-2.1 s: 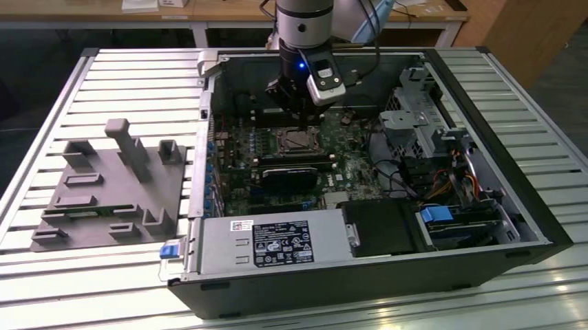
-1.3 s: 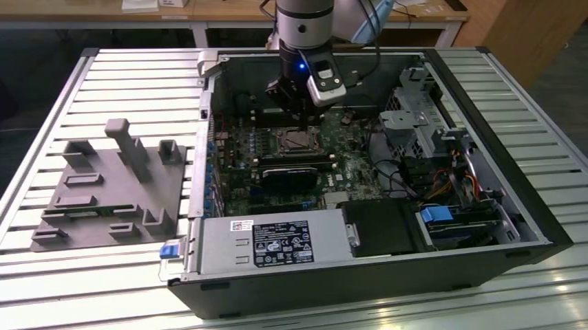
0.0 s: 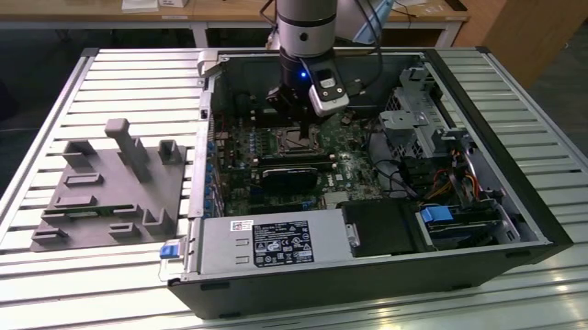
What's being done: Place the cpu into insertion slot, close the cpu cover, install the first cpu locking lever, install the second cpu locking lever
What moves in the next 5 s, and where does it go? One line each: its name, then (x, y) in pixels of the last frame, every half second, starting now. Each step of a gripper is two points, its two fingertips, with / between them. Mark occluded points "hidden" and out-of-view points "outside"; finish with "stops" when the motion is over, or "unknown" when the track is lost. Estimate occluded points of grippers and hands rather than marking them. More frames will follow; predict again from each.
gripper: (305, 140)/(305, 140) (305, 141)/(305, 141) (304, 142)/(304, 142) (302, 143)/(302, 143) (300, 145)/(300, 144) (300, 145)/(300, 145) (299, 145)/(299, 145) (298, 146)/(298, 146) (296, 147)/(296, 147) stops

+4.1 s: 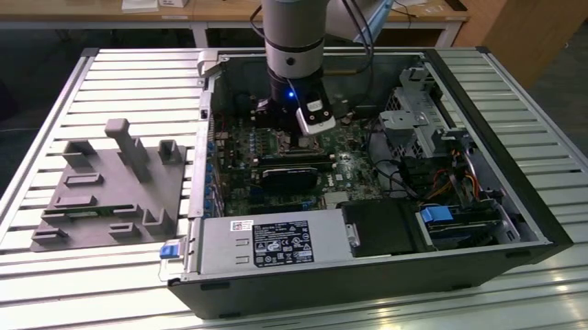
gripper: (296, 147)/(296, 147) (295, 149)/(295, 149) (294, 150)/(294, 150) (292, 152)/(292, 152) (290, 153)/(290, 153) (289, 153)/(289, 153) (289, 154)/(289, 154) (287, 155)/(287, 155) (284, 156)/(284, 156) stops

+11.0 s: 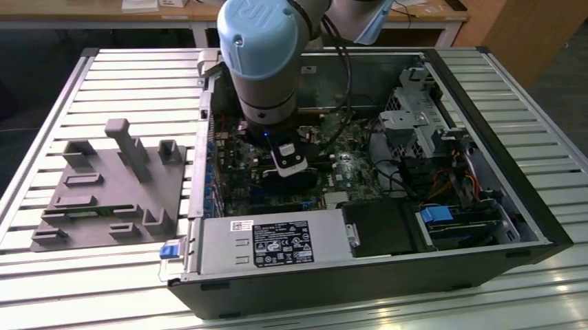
gripper: (279, 157)/(279, 157) (279, 155)/(278, 155) (279, 155)/(278, 155) (279, 153)/(278, 153) (279, 150)/(278, 150) (279, 146)/(279, 146) (279, 145)/(279, 145) (279, 147)/(279, 147) (279, 144)/(279, 144) (282, 144)/(282, 144) (286, 144)/(286, 144)

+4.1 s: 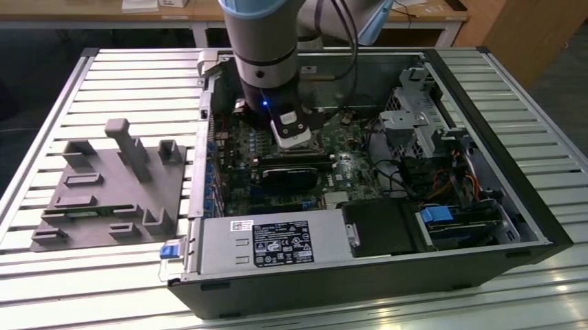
gripper: (280, 144)/(279, 144) (282, 144)/(282, 144) (288, 145)/(287, 144) (293, 145)/(293, 145) (294, 146)/(294, 146) (293, 149)/(293, 149) (290, 150)/(290, 150) (287, 150)/(287, 150) stops

